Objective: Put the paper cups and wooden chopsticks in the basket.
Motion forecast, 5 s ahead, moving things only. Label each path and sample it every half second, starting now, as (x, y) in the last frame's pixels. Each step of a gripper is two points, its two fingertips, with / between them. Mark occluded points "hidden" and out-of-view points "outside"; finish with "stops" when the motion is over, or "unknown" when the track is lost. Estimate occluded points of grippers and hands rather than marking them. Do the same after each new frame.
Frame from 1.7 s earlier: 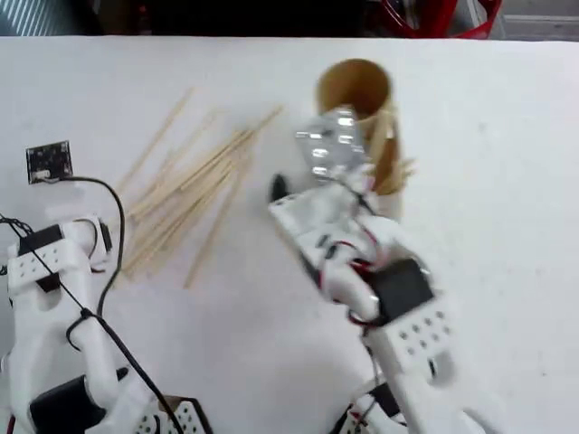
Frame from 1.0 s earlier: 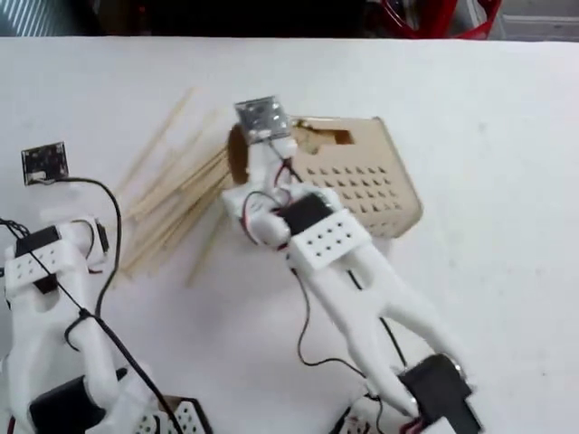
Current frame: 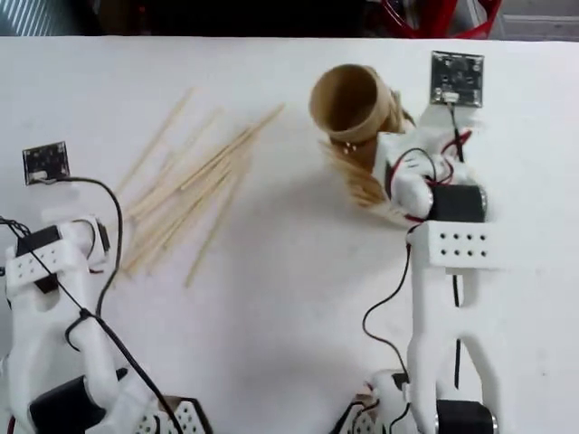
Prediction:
beige perforated basket: (398, 163) (416, 156) (389, 160) (348, 176) (333, 143) (337, 141) stops
stack of brown paper cups: (355, 108) (391, 88) (335, 110) (300, 106) (318, 70) (324, 67) stops
left gripper: (78, 227)/(69, 229) (78, 227)/(69, 229) (78, 227)/(69, 229) (70, 228)/(61, 230) (70, 228)/(61, 230) (71, 227)/(62, 229) (59, 231)/(50, 234) (38, 238)/(29, 242) outside outside outside
right gripper: (409, 145)/(420, 145) (430, 138)/(440, 140) (404, 149)/(414, 148) (371, 154)/(381, 153) (366, 128)/(376, 128) (385, 124)/(418, 122) (343, 143)/(385, 133) (254, 184)/(286, 167) (229, 206)/(255, 192) (211, 222)/(232, 210) (207, 218)/(225, 207)

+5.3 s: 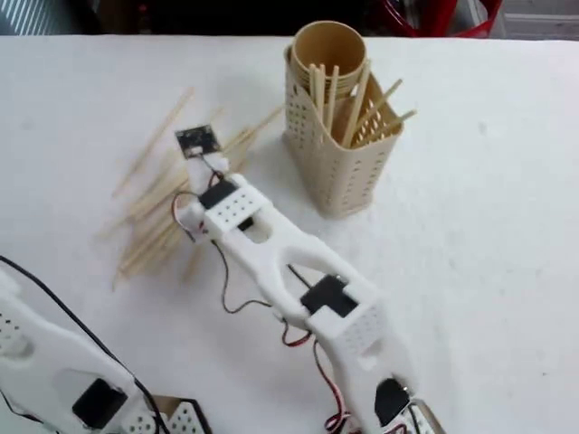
wooden chopstick: (215, 218) (219, 216) (222, 214) (246, 189) (322, 158) (366, 124) (358, 78) (356, 93) (354, 107) (352, 120) (351, 122)
wooden chopstick: (190, 218) (183, 213) (177, 208) (173, 216) stops
left gripper: outside outside outside outside (63, 284)/(54, 286) (82, 302)/(73, 303) (90, 307)/(81, 308) stops
right gripper: (204, 215)/(221, 206) (210, 210)/(223, 204) (216, 205)/(225, 202) (242, 195)/(252, 192) (317, 182)/(328, 178) (359, 139)/(371, 137) (352, 80)/(364, 78) (346, 84)/(367, 78) (339, 89)/(370, 79) (310, 104)/(347, 90) (214, 156)/(243, 139)

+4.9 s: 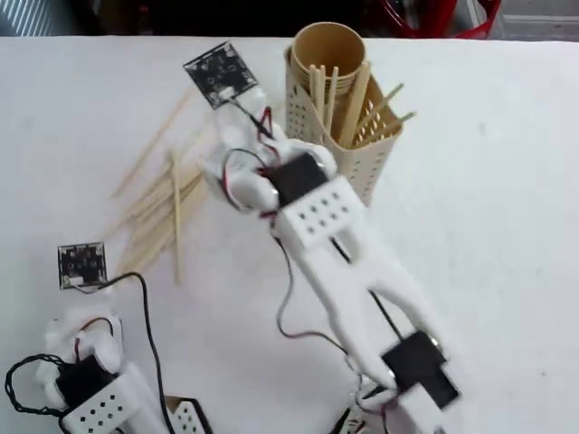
wooden chopstick: (197, 201) (197, 201) (197, 201) (198, 200) (203, 195) (211, 190) (214, 191) (218, 193) (220, 195) (221, 198) (222, 201)
wooden chopstick: (176, 215) (176, 215) (176, 215) (179, 217) (182, 222) (182, 223) (177, 227) (171, 230) (170, 231) (177, 229) (182, 227)
wooden chopstick: (232, 146) (232, 146) (229, 144) (229, 144) (229, 144) (228, 143) (222, 141) (216, 139) stops
right gripper: (215, 150)/(246, 132) (208, 177)/(233, 165) (204, 184)/(226, 175) (207, 185)/(226, 182) (209, 186)/(222, 185) (205, 190)/(215, 186) (207, 183)/(219, 177) (209, 177)/(224, 169) (211, 180)/(226, 169) (213, 197)/(227, 184) (216, 210)/(228, 196)

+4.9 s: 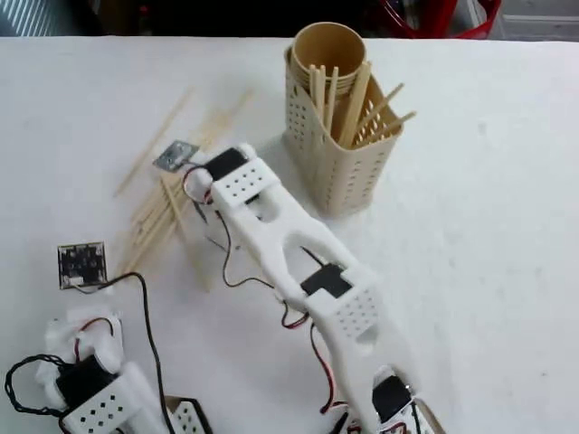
wooden chopstick: (222, 201) (225, 203) (242, 193) (304, 98) (341, 53) (346, 95) (348, 121) stops
wooden chopstick: (182, 227) (182, 227) (182, 227) (182, 227) (182, 227) (182, 227) (182, 227) (186, 225) (191, 223) (202, 216) (235, 190)
right gripper: (214, 211)/(228, 195) (223, 206)/(230, 200) (235, 192)/(242, 185) (297, 86)/(307, 82) (336, 39)/(347, 37) (341, 48)/(369, 44) (233, 96)/(269, 81) (200, 136)/(229, 123) (193, 172)/(213, 164) (195, 196)/(207, 192) (229, 172)/(239, 168)

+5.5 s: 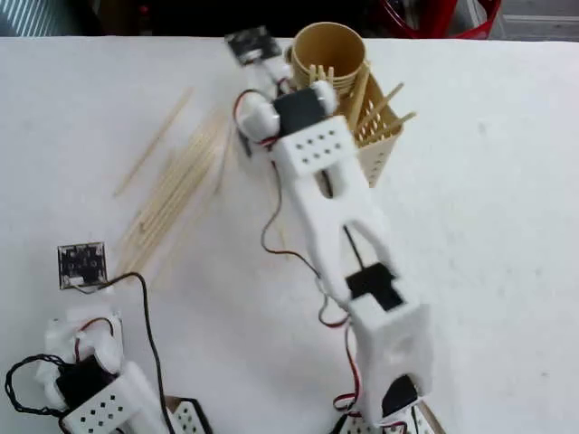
wooden chopstick: (269, 165) (329, 87) (366, 67) (369, 72) (362, 68) (354, 65) (358, 54) (363, 68) (360, 90) (355, 122) (355, 122)
right gripper: (262, 148)/(272, 145) (329, 53)/(340, 52) (365, 37)/(378, 37) (366, 52)/(379, 51) (357, 52)/(370, 51) (348, 53)/(360, 51) (351, 39)/(363, 37) (357, 62)/(368, 61) (375, 95)/(415, 89) (419, 172)/(429, 171) (433, 270)/(444, 270)

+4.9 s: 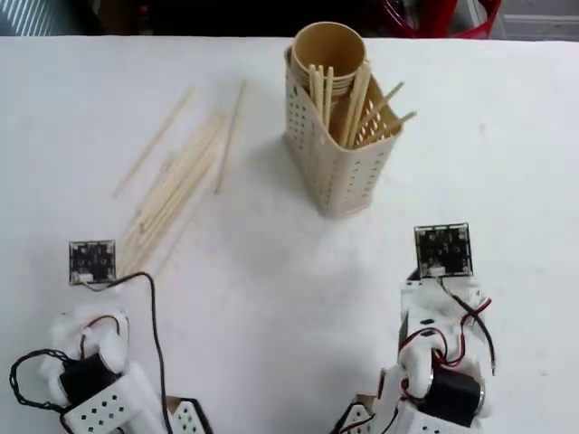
wooden chopstick: (154, 142) (154, 142) (154, 142) (154, 142) (154, 142) (154, 142) (172, 126) (195, 106) (217, 86) (310, 77) (384, 71)
left gripper: (98, 305)/(88, 306) (98, 278)/(63, 273) (112, 239)/(71, 230) (134, 193)/(100, 180) (157, 147)/(129, 131) (151, 151)/(137, 142) (167, 138)/(157, 132) (189, 122)/(180, 116) (211, 105)/(203, 99) (311, 84)/(304, 78) (392, 67)/(385, 61)
right gripper: (427, 264)/(438, 264) (457, 294)/(466, 296) (468, 307)/(477, 309) (466, 309)/(475, 311) stops

